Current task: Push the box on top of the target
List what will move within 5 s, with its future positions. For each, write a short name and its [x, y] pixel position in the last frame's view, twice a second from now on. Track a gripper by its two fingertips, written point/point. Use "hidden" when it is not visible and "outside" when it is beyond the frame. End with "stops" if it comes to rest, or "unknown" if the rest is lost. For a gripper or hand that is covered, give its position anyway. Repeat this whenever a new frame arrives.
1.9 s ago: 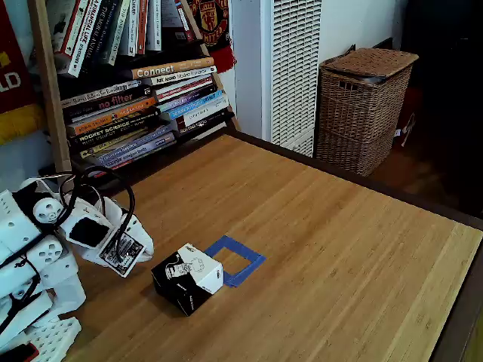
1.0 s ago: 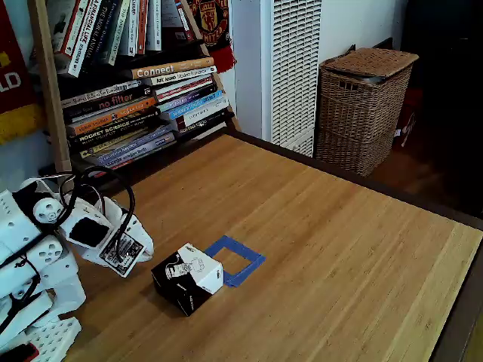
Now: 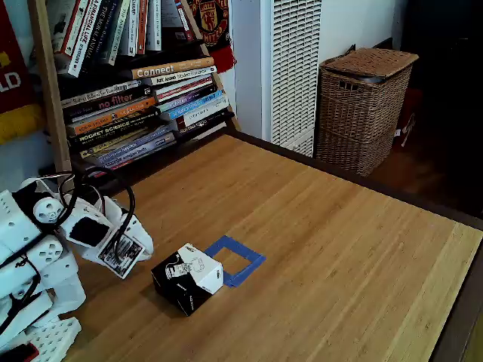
gripper: [152, 259]/[152, 259] [152, 240]/[152, 240] [162, 220]/[162, 220] [138, 236]/[138, 236] [134, 242]/[134, 242] [132, 254]/[132, 254] [137, 267]/[137, 267] [137, 277]/[137, 277] [145, 291]/[145, 291] [155, 303]/[155, 303] [159, 308]/[159, 308]

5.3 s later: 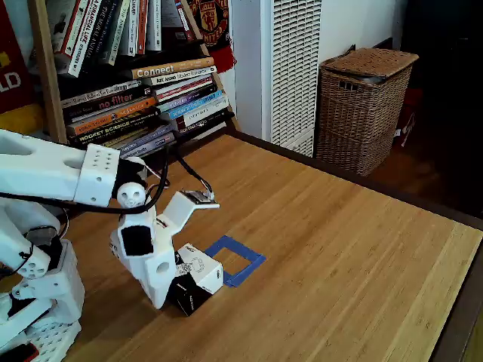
black and white box: [187, 278] [189, 277] [191, 275] [198, 272] [204, 268] [209, 264] [213, 261] [216, 259] [221, 256] stops
gripper: [159, 306]/[159, 306] [163, 298]/[163, 298] [169, 299]/[169, 299] [180, 297]/[180, 297] [187, 292]/[187, 292] [193, 289]/[193, 289] [195, 284]/[195, 284] [199, 282]/[199, 282] [205, 280]/[205, 280] [208, 279]/[208, 279] [213, 283]/[213, 283]

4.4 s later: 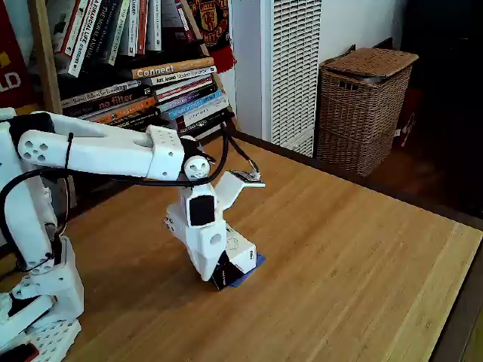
gripper: [207, 278]/[207, 278] [211, 283]/[211, 283] [218, 280]/[218, 280] [217, 281]/[217, 281] [218, 277]/[218, 277] [214, 277]/[214, 277] [199, 283]/[199, 283] [179, 271]/[179, 271] [179, 229]/[179, 229] [168, 183]/[168, 183] [155, 184]/[155, 184]

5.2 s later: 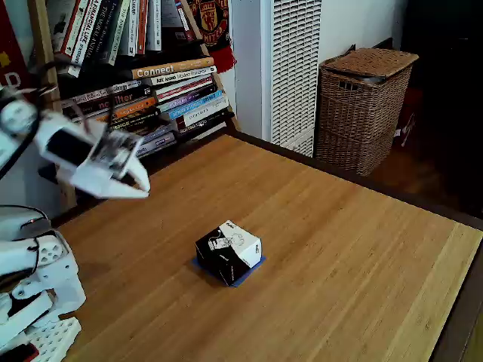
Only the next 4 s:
gripper: [151, 195]/[151, 195] [149, 219]/[149, 219] [150, 229]/[150, 229] [151, 234]/[151, 234] [151, 258]/[151, 258] stops

